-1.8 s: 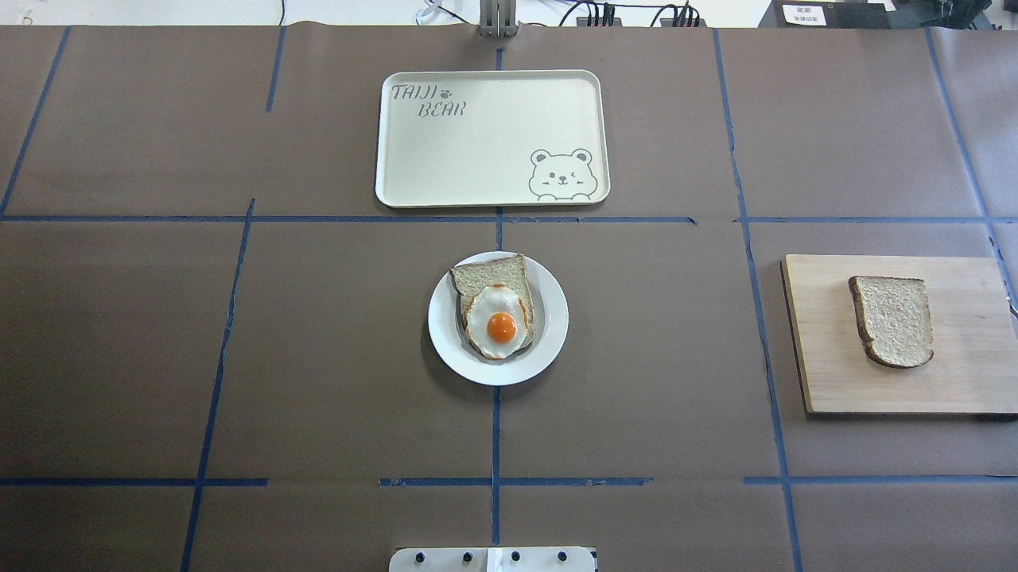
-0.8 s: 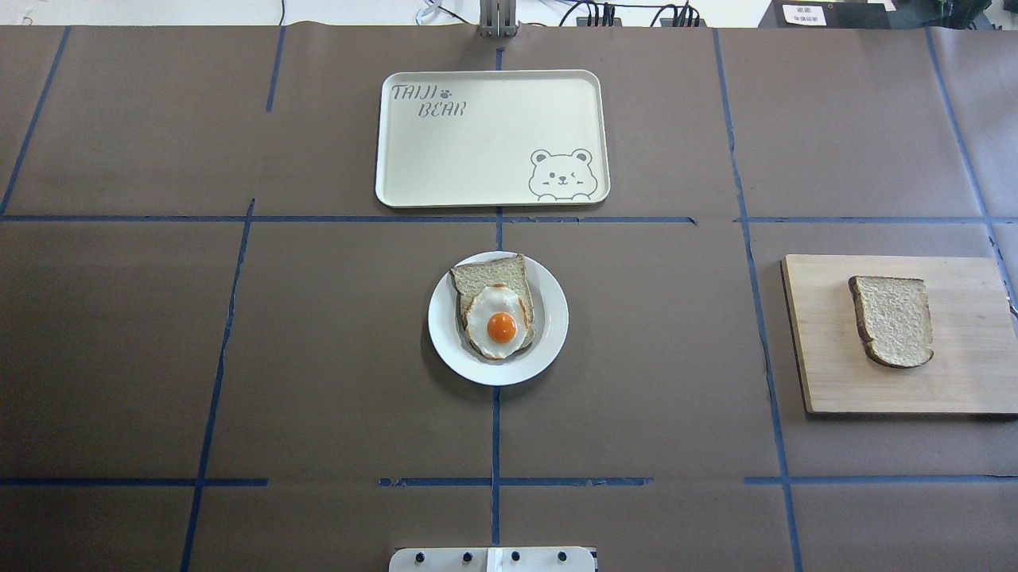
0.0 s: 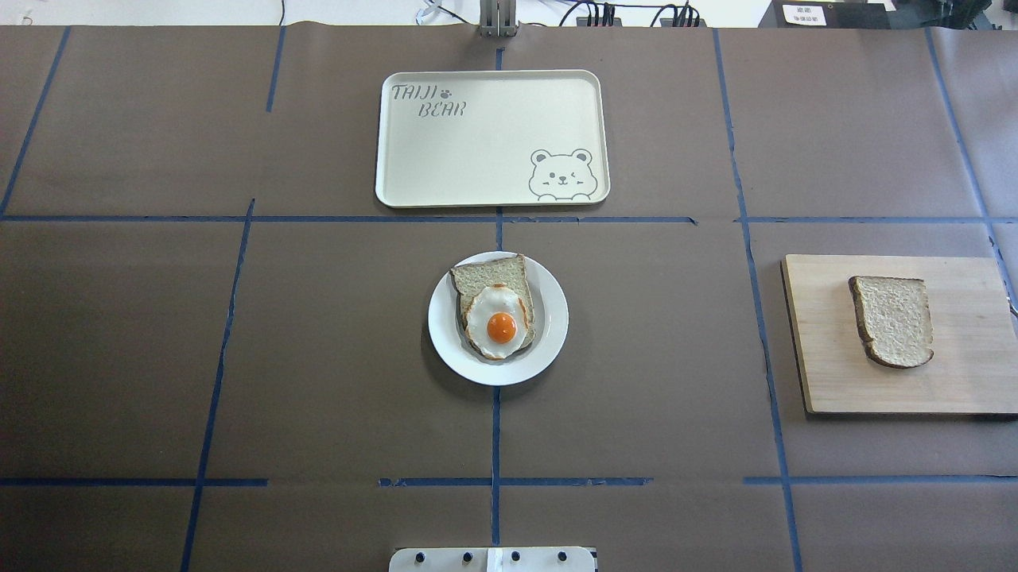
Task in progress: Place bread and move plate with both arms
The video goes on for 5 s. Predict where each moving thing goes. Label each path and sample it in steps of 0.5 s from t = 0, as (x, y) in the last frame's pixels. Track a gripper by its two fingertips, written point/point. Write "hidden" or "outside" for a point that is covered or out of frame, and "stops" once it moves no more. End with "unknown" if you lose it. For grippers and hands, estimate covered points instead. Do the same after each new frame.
robot's right gripper: outside outside outside outside (956, 281)/(1012, 287) (925, 305)/(978, 310) (913, 312)/(966, 316) (909, 319)/(957, 322) (911, 322)/(957, 325) (907, 321)/(952, 324) (911, 323)/(944, 325)

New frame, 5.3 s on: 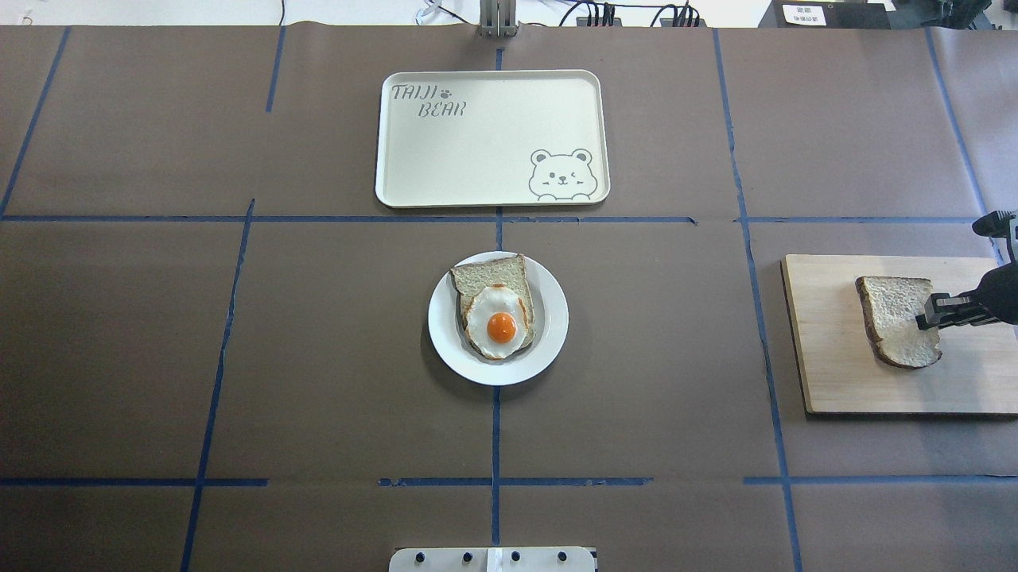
plain bread slice: (899, 321) (893, 321) (856, 286) (815, 247) (670, 248) (551, 256) (523, 275) (496, 293) stops
robot's right gripper: (919, 323)/(931, 324) (920, 321)/(924, 321) (904, 305)/(908, 305) (849, 248)/(853, 249) (710, 217)/(714, 219) (565, 268)/(568, 270) (520, 293)/(524, 294) (520, 294)/(523, 295) (521, 301)/(524, 302) (519, 300)/(532, 303) (511, 265)/(557, 279)

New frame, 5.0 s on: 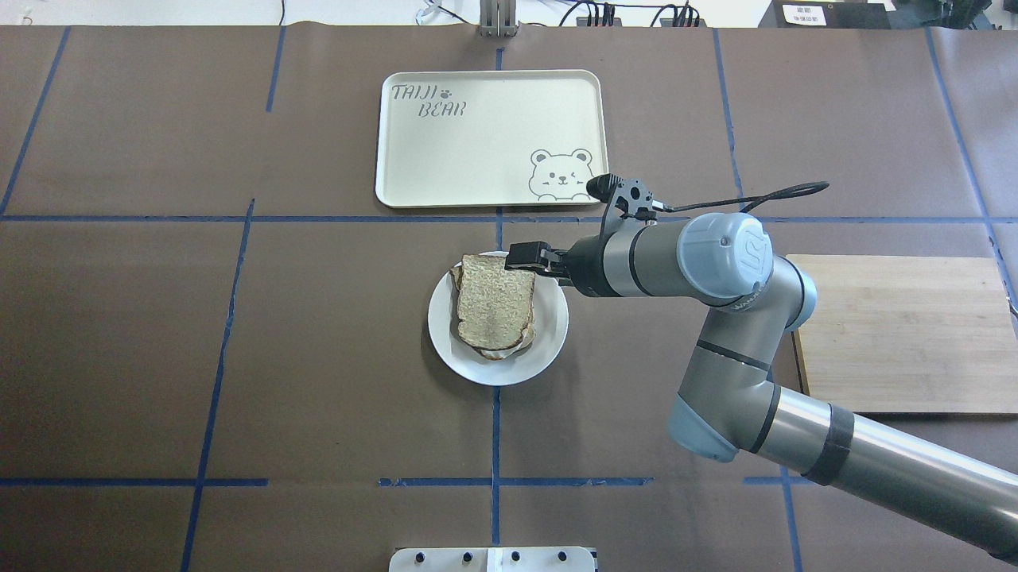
robot's left gripper: outside outside outside (73, 207)/(122, 188) (198, 223)/(233, 193) (307, 264)/(334, 238) (384, 301)/(401, 288) (419, 325)/(436, 312) (430, 333)/(446, 321) (430, 335)/(446, 322) (443, 333)/(457, 322)
robot's right gripper: (511, 264)/(558, 278) (556, 220)/(607, 239) (628, 209)/(690, 213) (727, 208)/(794, 195) (823, 191)/(891, 169) (882, 184)/(948, 169) (889, 182)/(955, 169) stops

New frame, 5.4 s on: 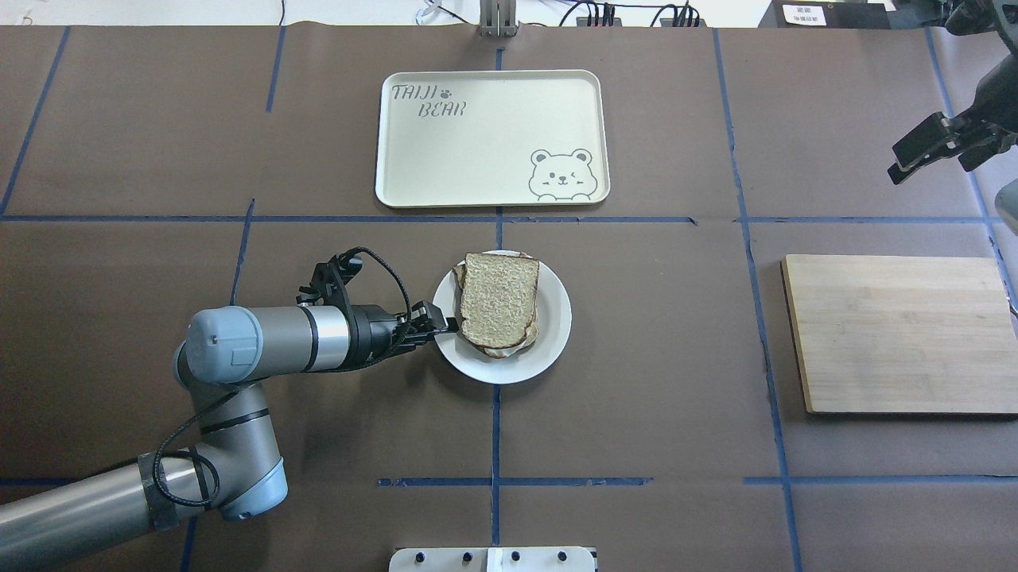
plain bread slice: (499, 299) (511, 290) (526, 251) (518, 195) (490, 136) (473, 111) stops
round white plate: (503, 316) (513, 310) (528, 275) (524, 218) (499, 156) (482, 127) stops
bread slice with egg topping: (496, 302) (506, 295) (520, 260) (513, 206) (485, 146) (468, 121) stops
fried egg: (501, 319) (512, 312) (528, 276) (524, 221) (498, 160) (481, 133) stops
robot's left gripper: (448, 331)/(458, 323) (461, 322)/(463, 320) (482, 294)/(483, 292) (479, 224)/(480, 222) (470, 164)/(471, 161) (455, 157)/(456, 155) (459, 158)/(463, 145) (411, 173)/(429, 130) (298, 156)/(332, 112) (59, 153)/(109, 128) outside
robot's right gripper: (895, 178)/(960, 166) (910, 170)/(977, 159) (923, 173)/(991, 165) (946, 175)/(1016, 169) (1010, 195)/outside outside outside outside outside outside outside

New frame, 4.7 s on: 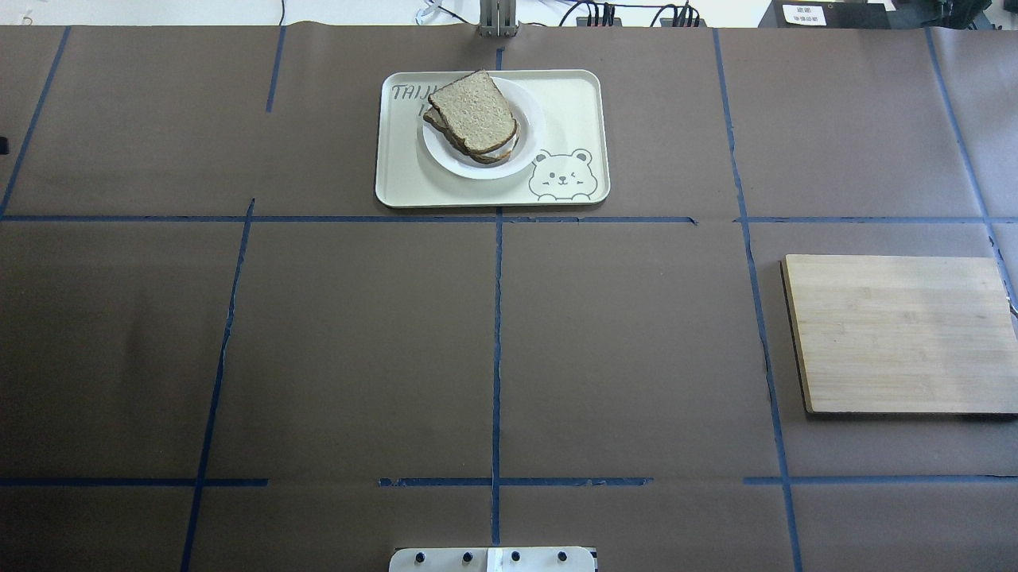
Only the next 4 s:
robot's left gripper: outside/(12, 150) outside outside outside outside outside stops

